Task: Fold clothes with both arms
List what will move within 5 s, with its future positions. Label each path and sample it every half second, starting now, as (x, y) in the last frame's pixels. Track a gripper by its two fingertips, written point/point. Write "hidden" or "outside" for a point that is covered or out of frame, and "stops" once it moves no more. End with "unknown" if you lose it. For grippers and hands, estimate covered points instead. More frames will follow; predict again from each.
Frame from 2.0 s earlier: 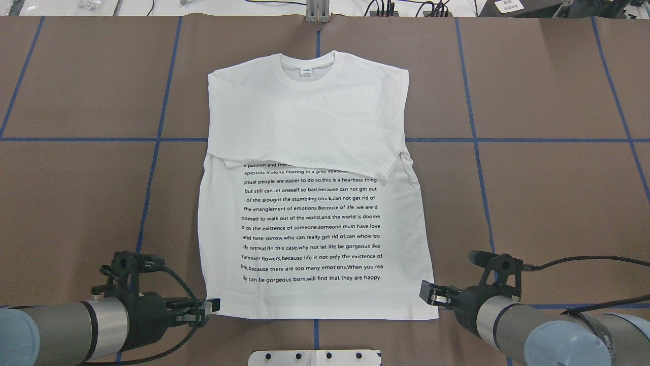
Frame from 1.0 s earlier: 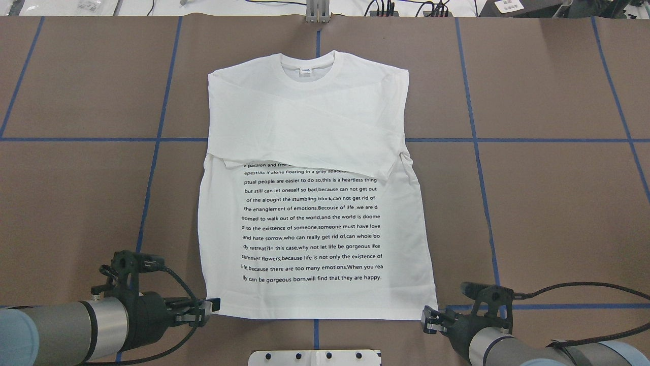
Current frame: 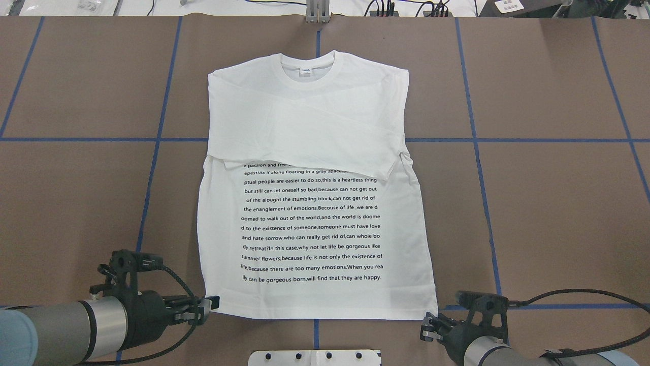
white printed T-shirt: (313, 190) (313, 191) (316, 200) (319, 213) (318, 191) (318, 157) (317, 152) stops
robot's left gripper: (218, 300)/(219, 300) (218, 299)/(219, 300) (209, 304)/(211, 304) (179, 307)/(180, 307) (196, 223)/(197, 223) (197, 137)/(198, 137) (203, 99)/(204, 99) (219, 86)/(220, 86) (221, 93)/(222, 93) (226, 103)/(227, 103) (221, 101)/(229, 104)
robot's right gripper: (426, 316)/(439, 317) (432, 315)/(433, 315) (448, 318)/(449, 318) (481, 312)/(482, 312) (469, 231)/(470, 232) (476, 135)/(477, 135) (445, 99)/(445, 99) (424, 80)/(424, 80) (424, 82)/(424, 82) (416, 93)/(417, 93) (405, 90)/(430, 94)

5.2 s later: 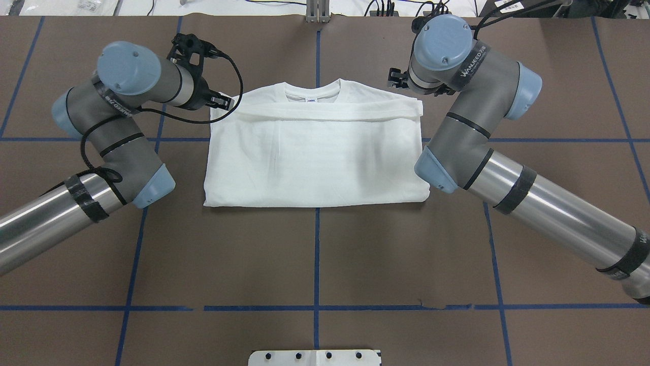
white printed T-shirt: (316, 147) (316, 147) (316, 147) (316, 147) (316, 147) (296, 145) (260, 139) (236, 129) (224, 125) stops
robot's left gripper: (213, 101)/(228, 106) (182, 141)/(214, 151) (191, 181)/(216, 188) (203, 195)/(221, 200) (216, 201)/(221, 203) (189, 173)/(190, 174) (129, 86)/(130, 87) (145, 46)/(146, 46) (130, 31)/(159, 46) (125, 37)/(157, 54) (124, 39)/(156, 56)
robot's right gripper: (401, 88)/(433, 92) (397, 86)/(434, 91) (397, 87)/(433, 92) (397, 87)/(433, 92) (397, 87)/(433, 92) (397, 88)/(433, 92) (395, 88)/(432, 93) (388, 91)/(424, 96) (352, 93)/(387, 102) (304, 96)/(336, 104) (288, 106)/(312, 111)

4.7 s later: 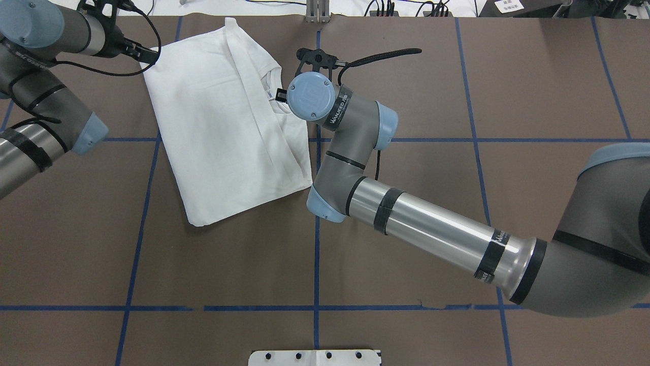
white printed T-shirt: (224, 125) (224, 125) (224, 125) (228, 127) (245, 134) (285, 154) (306, 166) (310, 168) stops
robot's left gripper: (125, 38)/(157, 56) (124, 39)/(156, 57) (122, 41)/(154, 58) (122, 41)/(154, 58) (125, 42)/(156, 60) (128, 44)/(159, 62) (129, 46)/(159, 63) stops
robot's right gripper: (292, 100)/(322, 107) (289, 109)/(310, 114) (290, 113)/(308, 117) (298, 116)/(300, 116) (316, 128)/(318, 128) (357, 170)/(359, 170) (380, 180)/(382, 181) (358, 167)/(384, 172) (334, 200)/(374, 199) (325, 232)/(361, 228) (338, 237)/(370, 233)

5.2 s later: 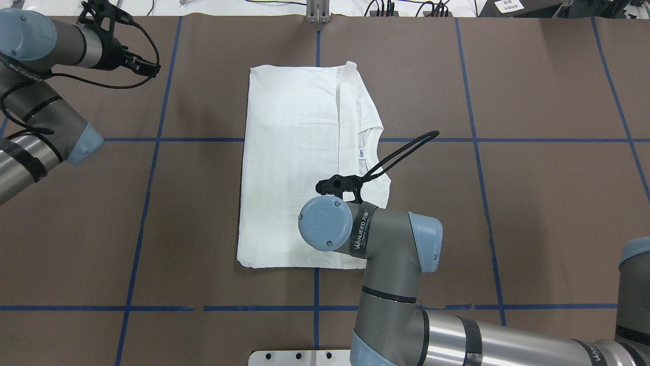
robot's left gripper: (129, 51)/(159, 69) (129, 51)/(159, 69) (130, 52)/(159, 69) (131, 54)/(161, 71) (133, 56)/(162, 73) (133, 57)/(161, 74) (133, 57)/(162, 74) (138, 57)/(166, 74) (151, 76)/(179, 88) (183, 151)/(210, 157) (215, 227)/(244, 230)
robot's right gripper: (341, 238)/(373, 233) (373, 245)/(404, 238) (403, 245)/(433, 238) (375, 214)/(403, 209) (348, 173)/(374, 169) (351, 169)/(376, 165) (385, 160)/(411, 155) (420, 148)/(450, 141) (407, 145)/(445, 141) (418, 180)/(454, 184) (414, 218)/(450, 225)

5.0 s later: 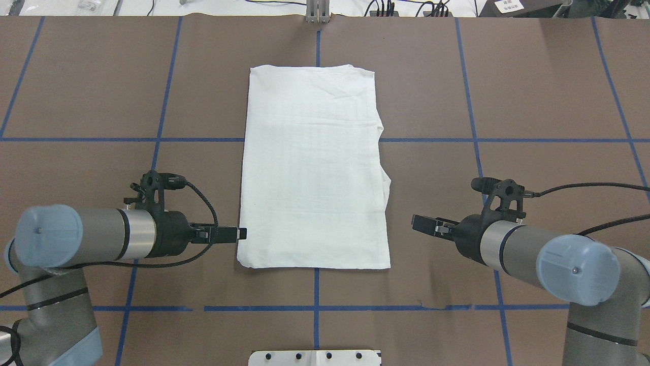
robot's left gripper: (216, 229)/(245, 232) (230, 245)/(259, 247) (242, 248)/(261, 249) (242, 251)/(262, 251) (247, 251)/(259, 251) (255, 250)/(255, 250) stops
robot's right gripper: (414, 219)/(450, 226) (412, 222)/(448, 229) (412, 222)/(448, 229) (412, 222)/(448, 229) (412, 223)/(448, 230) (406, 224)/(439, 239) (363, 229)/(393, 252) (352, 242)/(381, 267) (352, 247)/(380, 273) (349, 247)/(377, 273) (347, 243)/(372, 266)

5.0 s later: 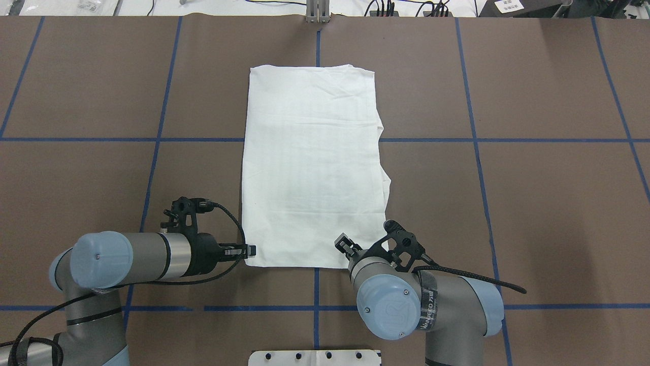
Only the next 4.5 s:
white printed T-shirt: (314, 168) (314, 168) (314, 168) (314, 168) (313, 175) (314, 183) (316, 189) (316, 190) (316, 182) (314, 175)
robot's left gripper: (255, 250)/(255, 250) (255, 250)/(256, 250) (255, 250)/(256, 250) (256, 249)/(256, 249) (258, 253)/(259, 253) (250, 273)/(251, 273) (254, 257)/(255, 257) (266, 178)/(267, 178) (258, 135)/(259, 135) (257, 130)/(258, 130)
robot's right gripper: (347, 243)/(372, 266) (348, 243)/(371, 264) (342, 241)/(366, 263) (352, 246)/(355, 249) (357, 243)/(360, 245) (376, 272)/(379, 274) (384, 254)/(387, 257) (368, 204)/(371, 207) (365, 174)/(367, 176) (352, 151)/(354, 153)

